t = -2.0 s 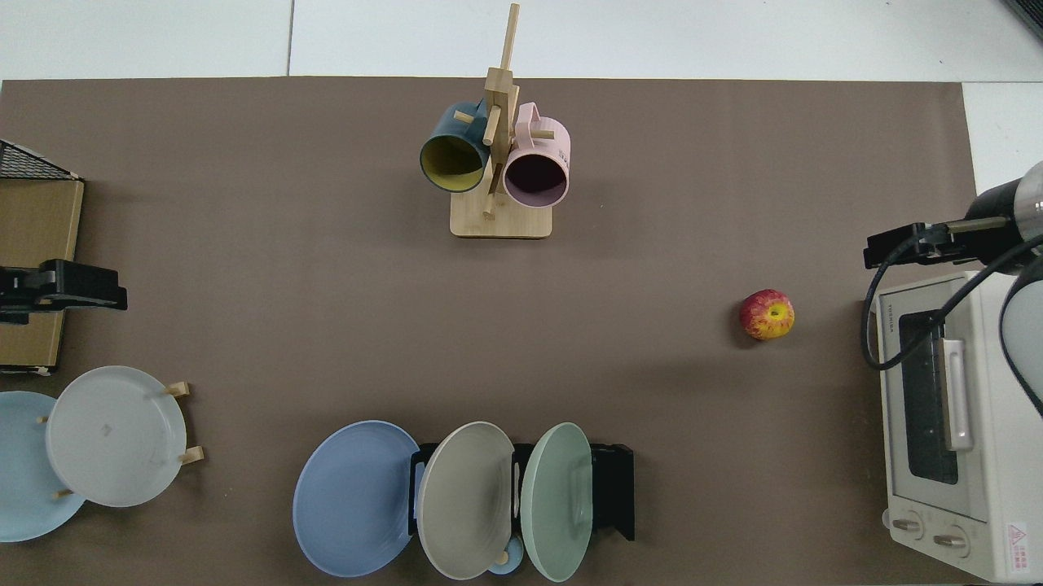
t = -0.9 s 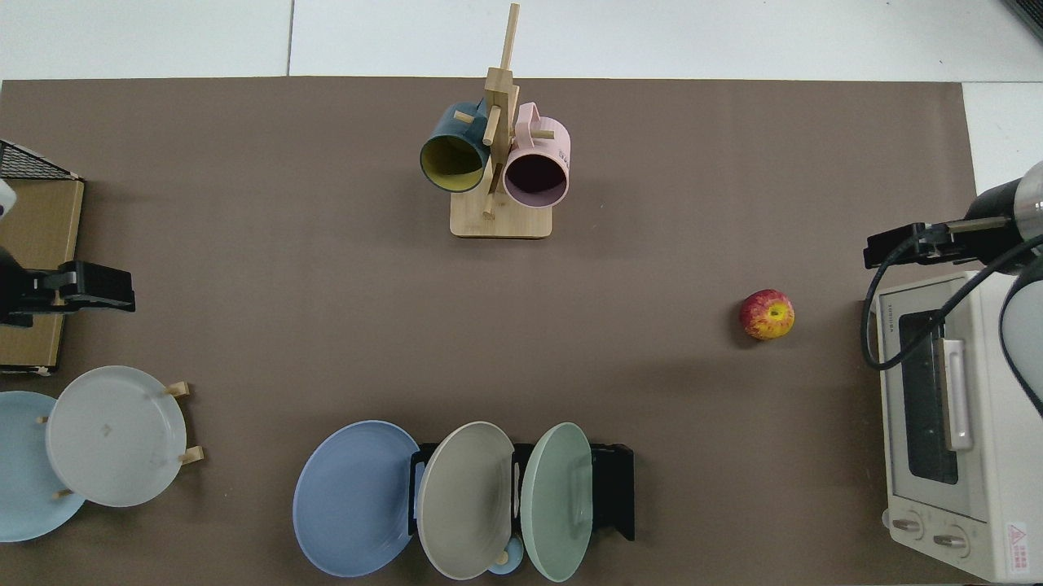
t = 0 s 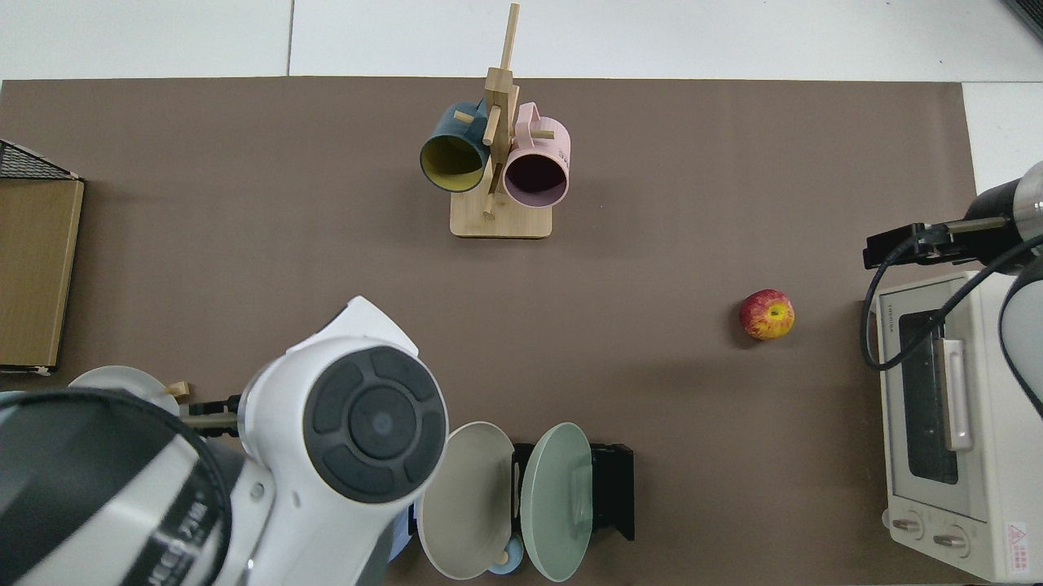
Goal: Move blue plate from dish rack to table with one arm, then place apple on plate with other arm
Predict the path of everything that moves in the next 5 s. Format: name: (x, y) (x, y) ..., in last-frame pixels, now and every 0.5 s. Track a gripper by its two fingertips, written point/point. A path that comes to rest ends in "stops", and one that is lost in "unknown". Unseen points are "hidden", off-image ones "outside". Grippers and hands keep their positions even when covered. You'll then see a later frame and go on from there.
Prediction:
blue plate: (357, 498) hidden (357, 498) (357, 498) (357, 498) (356, 496) (355, 493) (354, 491) (317, 481) (271, 447) (260, 315)
red-yellow apple: (766, 314) (766, 314) (766, 314) (766, 314) (773, 302) (805, 274) (861, 257) (888, 259) (887, 259) (872, 256) (820, 257)
robot's left gripper: (317, 407)/(221, 417) (333, 483)/(248, 497) (346, 497)/(270, 504) (345, 497)/(275, 498) (322, 495)/(266, 494) (306, 493)/(278, 493) (295, 493)/(292, 493) (293, 492)/(290, 492) (251, 486)/(246, 486) (150, 423)/(145, 423) (171, 321)/(167, 321)
robot's right gripper: (955, 255)/(872, 260) (904, 243)/(824, 242) (818, 271)/(755, 268) (789, 308)/(733, 305) (781, 305)/(739, 304) (821, 261)/(774, 259) (881, 251)/(824, 250) (899, 250)/(840, 249) (898, 251)/(840, 249) (874, 248)/(817, 245) (828, 253)/(778, 244)

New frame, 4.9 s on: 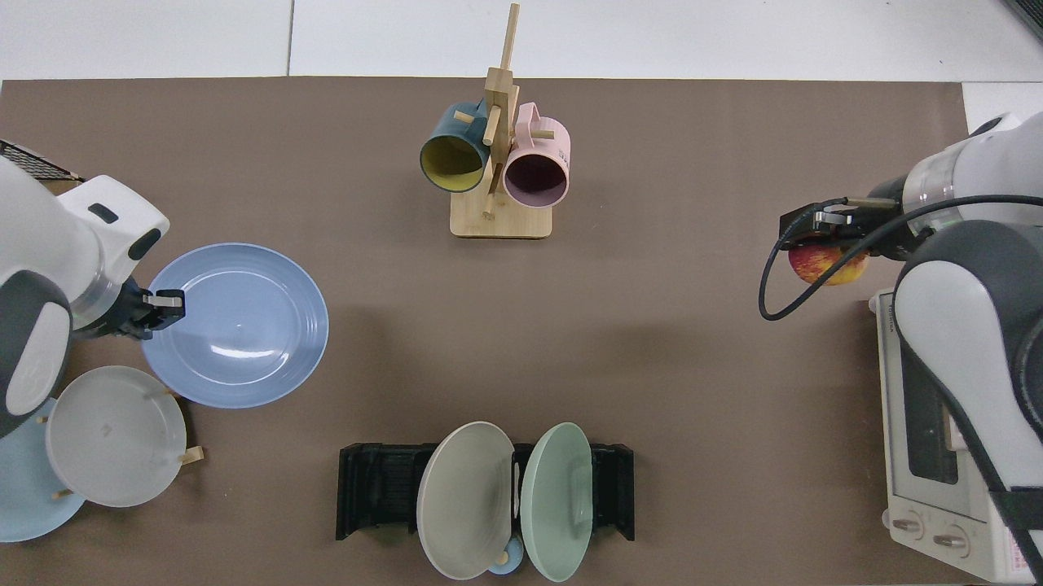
blue plate: (235, 324) (335, 288) (365, 282) (468, 313) (487, 328) stops
red-yellow apple: (828, 256) (795, 260) (790, 260) (785, 262) (777, 265) (755, 268) (694, 262) (587, 291) (525, 313) (506, 323) (501, 327)
robot's left gripper: (148, 331)/(144, 331) (266, 301)/(263, 302) (369, 302)/(366, 302) (406, 326)/(404, 327) (430, 343)/(427, 343) (442, 336)/(413, 343) (311, 285)/(238, 304) (160, 277)/(66, 304) (134, 286)/(35, 317) (76, 313)/outside (39, 343)/outside
robot's right gripper: (836, 251)/(784, 243) (802, 256)/(754, 247) (800, 257)/(751, 248) (794, 260)/(745, 250) (785, 262)/(737, 252) (768, 266)/(719, 255) (720, 257)/(673, 245) (592, 285)/(544, 273) (546, 308)/(501, 301) (522, 316)/(478, 308) (519, 326)/(477, 315)

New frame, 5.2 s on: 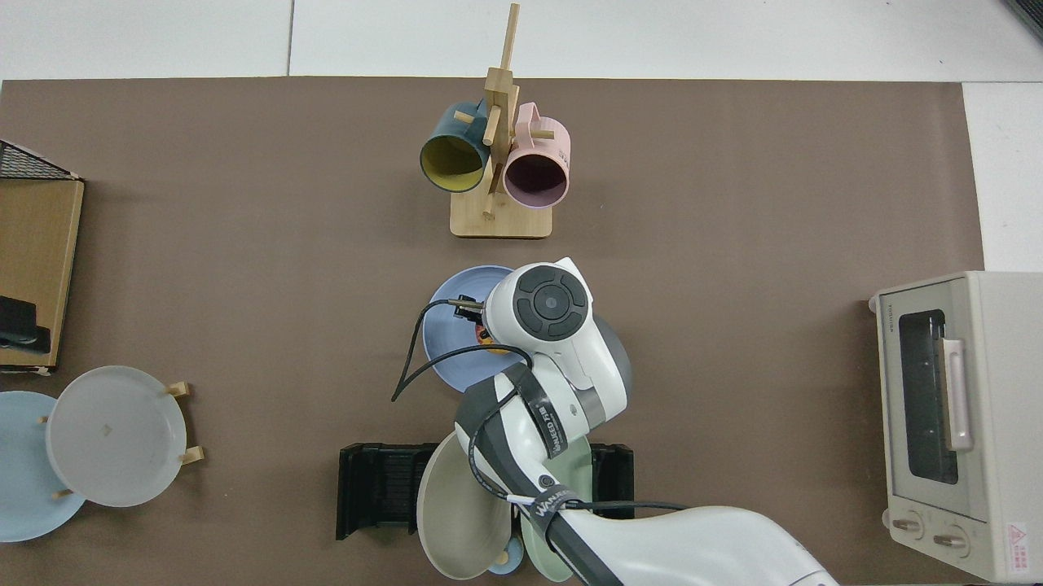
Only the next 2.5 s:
robot's left gripper: (46, 347)/outside (102, 306)/(10, 326) (137, 308)/(45, 322) (110, 308)/(16, 325) stops
robot's right gripper: (525, 330)/(475, 317) (533, 329)/(475, 313) (657, 267)/(590, 254) (817, 232)/(748, 227) (928, 246)/(856, 244) (1010, 271)/(935, 267)

